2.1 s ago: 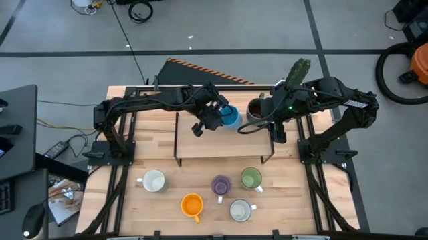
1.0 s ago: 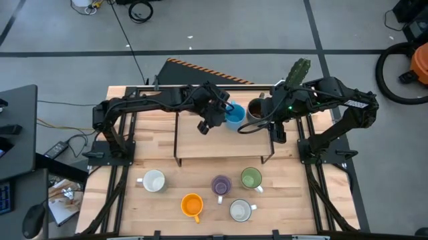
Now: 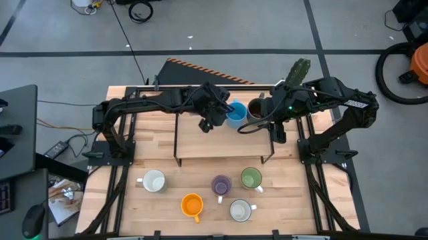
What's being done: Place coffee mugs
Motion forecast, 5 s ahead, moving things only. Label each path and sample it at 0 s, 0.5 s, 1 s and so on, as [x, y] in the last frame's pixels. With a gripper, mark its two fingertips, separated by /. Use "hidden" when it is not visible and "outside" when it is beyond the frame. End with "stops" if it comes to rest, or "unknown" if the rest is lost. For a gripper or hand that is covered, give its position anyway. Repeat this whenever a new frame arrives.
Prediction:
robot's left gripper: [231, 111]/[227, 117] [220, 101]/[218, 109] [197, 92]/[197, 99] [192, 92]/[193, 98] [194, 95]/[196, 101] [195, 96]/[196, 101] [196, 97]/[196, 102] [199, 100]/[198, 105] [199, 102]/[198, 106] [198, 104]/[198, 105] [197, 101]/[197, 102]
robot's right gripper: [258, 127]/[258, 115] [258, 129]/[258, 117] [257, 130]/[257, 118] [258, 127]/[260, 115] [260, 118]/[263, 107] [260, 115]/[263, 103] stops

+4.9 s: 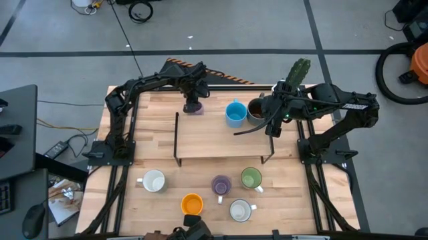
lavender mug: [195, 108] [196, 104] [200, 100] [205, 98] [209, 100] [210, 108] [212, 115] [213, 120] stops
robot's left gripper: [197, 102]/[197, 103] [198, 94]/[198, 94] [200, 87]/[200, 88] [204, 81]/[204, 82] [210, 90]/[210, 91] [212, 104]/[212, 105] [213, 107]/[213, 108] [216, 107]/[216, 110] [217, 104]/[217, 111] stops
robot's right gripper: [260, 115]/[263, 103] [259, 115]/[262, 103] [259, 115]/[262, 103] [265, 113]/[268, 101] [273, 107]/[278, 96] stops

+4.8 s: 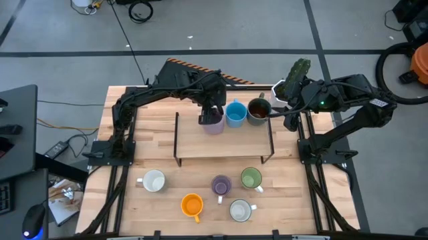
robot's left gripper: [217, 102]/[216, 112] [217, 98]/[217, 108] [207, 102]/[207, 110] [192, 107]/[193, 114] [183, 112]/[184, 119] [189, 118]/[190, 125] [187, 135]/[188, 143] [178, 139]/[178, 146] [174, 147]/[173, 155] [174, 144]/[174, 152] [181, 130]/[182, 138]
robot's right gripper: [271, 109]/[275, 97] [272, 109]/[276, 98] [266, 112]/[270, 100] [239, 121]/[241, 109] [221, 116]/[223, 105] [218, 110]/[219, 99] [216, 113]/[217, 102] [221, 112]/[222, 101] [216, 102]/[216, 93] [215, 98]/[215, 88] [219, 97]/[220, 87]

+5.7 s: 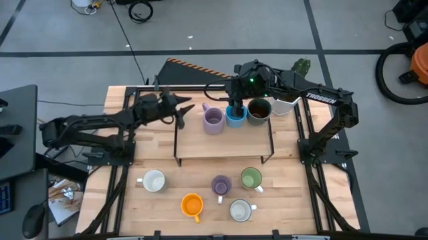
robot's left gripper: [192, 99]/[195, 105] [198, 98]/[201, 104] [201, 97]/[204, 103] [203, 96]/[206, 102] [205, 97]/[208, 103] [205, 97]/[207, 103] [205, 96]/[207, 102] [194, 104]/[196, 111] [177, 133]/[175, 141] [174, 162]/[171, 171] [167, 168]/[166, 176]
robot's right gripper: [219, 99]/[220, 90] [219, 99]/[220, 90] [219, 99]/[220, 90] [218, 101]/[219, 91] [217, 106]/[218, 97] [214, 104]/[215, 94] [220, 103]/[221, 93] [225, 117]/[225, 107] [225, 137]/[225, 127] [234, 153]/[233, 143] [238, 155]/[237, 146]

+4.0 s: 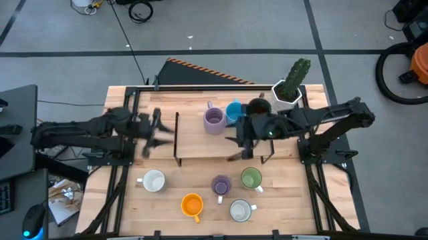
robot's left gripper: [177, 133]/[175, 141] [174, 162]/[171, 171] [167, 168]/[166, 176] [160, 167]/[161, 173] [155, 188]/[158, 194] [155, 185]/[159, 190] [154, 181]/[162, 186] [159, 184]/[167, 189] [164, 181]/[171, 187] [166, 184]/[167, 185] [159, 188]/[160, 190]
robot's right gripper: [225, 137]/[225, 127] [234, 153]/[233, 143] [238, 155]/[237, 146] [237, 149]/[236, 139] [239, 156]/[238, 146] [243, 157]/[242, 147] stops

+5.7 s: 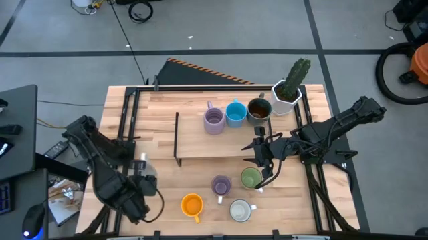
pale teal mug with white interior: [144, 171] [157, 170] [169, 160] [178, 139] [184, 124] [189, 118] stops
robot's left gripper: [144, 186]/[144, 187] [150, 183]/[150, 184] [164, 173]/[163, 174] [173, 153]/[173, 154] [183, 131]/[182, 132] [187, 124]/[186, 125] [187, 124]/[186, 125] [186, 120]/[185, 126] [185, 122]/[183, 130] [189, 115]/[187, 126] [188, 115]/[187, 126]

